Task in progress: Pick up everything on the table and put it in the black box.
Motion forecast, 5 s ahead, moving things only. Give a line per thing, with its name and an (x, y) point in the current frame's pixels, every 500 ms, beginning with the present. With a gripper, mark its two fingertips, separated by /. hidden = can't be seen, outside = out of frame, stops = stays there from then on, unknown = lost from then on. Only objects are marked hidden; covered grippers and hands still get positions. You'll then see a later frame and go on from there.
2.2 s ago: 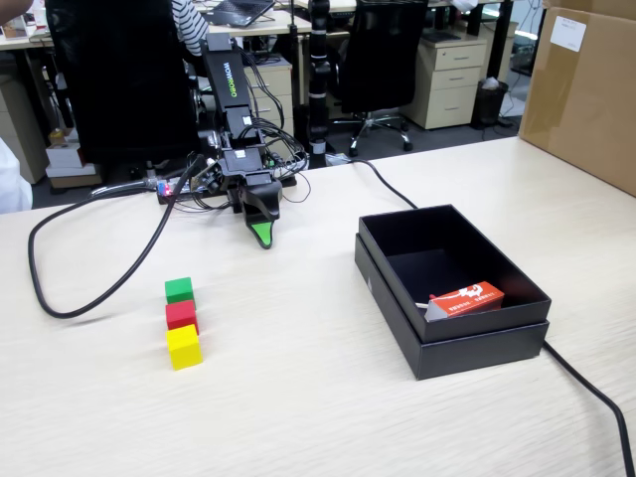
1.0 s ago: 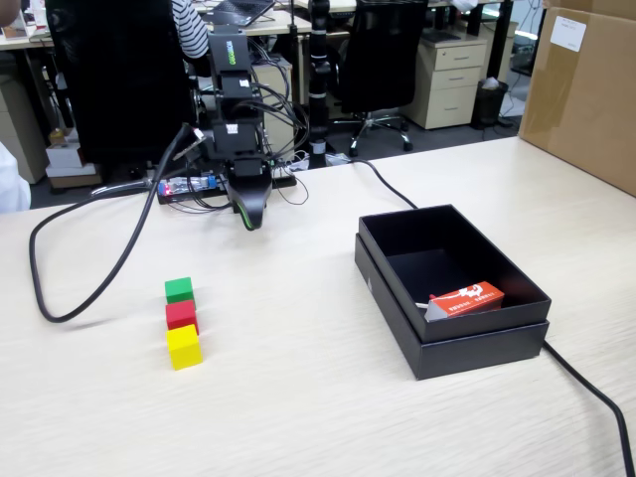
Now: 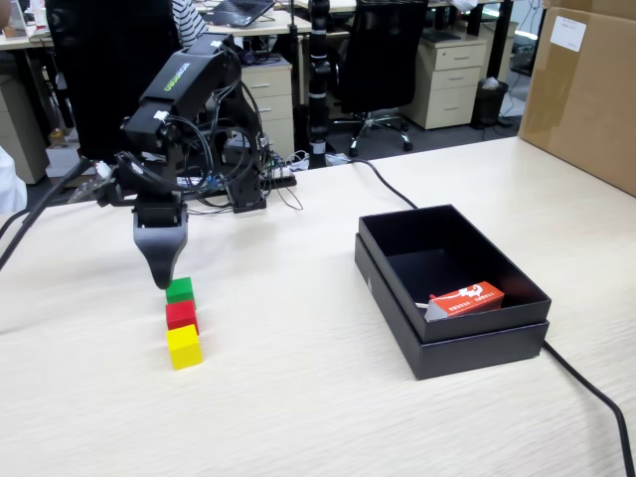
green cube: (180, 294) (180, 292) (181, 284) (259, 204) (314, 201) (358, 221) (402, 241) (404, 255) (405, 266) stops
black robot gripper: (169, 269)/(163, 287) (176, 277)/(170, 297) (181, 280)/(174, 298) (256, 205)/(262, 215) (309, 201)/(322, 208) (352, 219)/(370, 225) (396, 236)/(417, 241) (393, 198)/(418, 195) (366, 168)/(394, 156) (265, 210)/(278, 216) (182, 264)/(181, 289)

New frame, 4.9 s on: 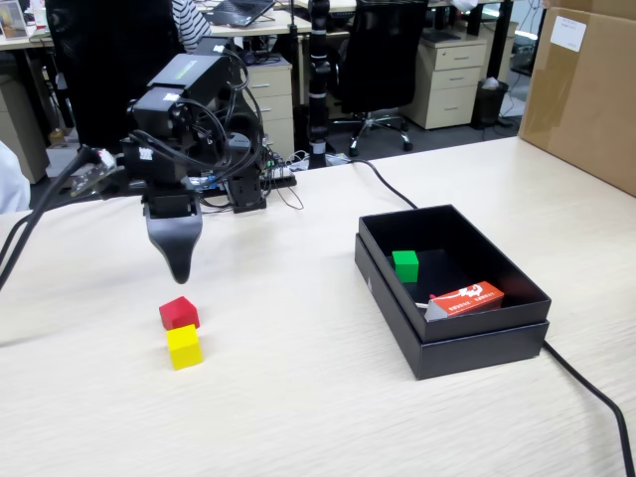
red cube: (179, 316) (179, 316) (178, 314) (214, 274) (267, 216) (382, 199) (405, 230) (407, 243) stops
black robot gripper: (183, 256)/(182, 282) (181, 290)/(177, 313) (180, 301)/(177, 321) (213, 269)/(218, 284) (263, 217)/(277, 227) (376, 200)/(398, 207) (397, 225)/(420, 236) (384, 209)/(413, 207) (301, 218)/(325, 214) (204, 280)/(213, 294) (187, 320)/(192, 344)

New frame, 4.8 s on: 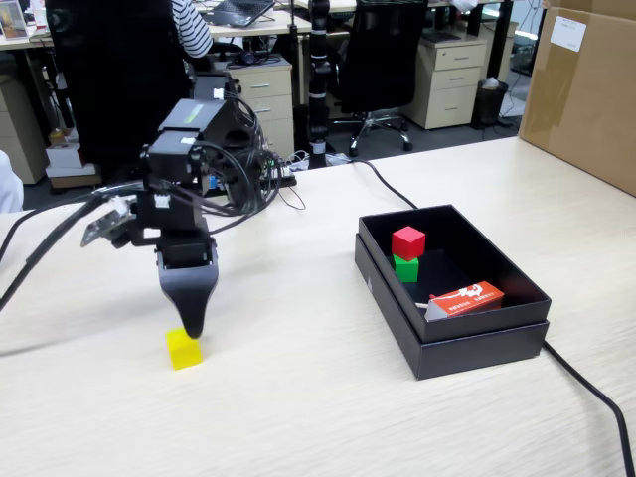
yellow cube: (184, 347) (183, 342) (218, 301) (325, 223) (401, 202) (397, 219) (408, 229) stops
black robot gripper: (189, 313)/(195, 337) (184, 327)/(189, 351) (214, 298)/(225, 320) (317, 223)/(341, 236) (393, 204)/(422, 209) (387, 218)/(425, 223) (397, 215)/(446, 212) (372, 202)/(414, 190) (266, 198)/(277, 196) (259, 228)/(267, 220) (261, 242)/(268, 227)

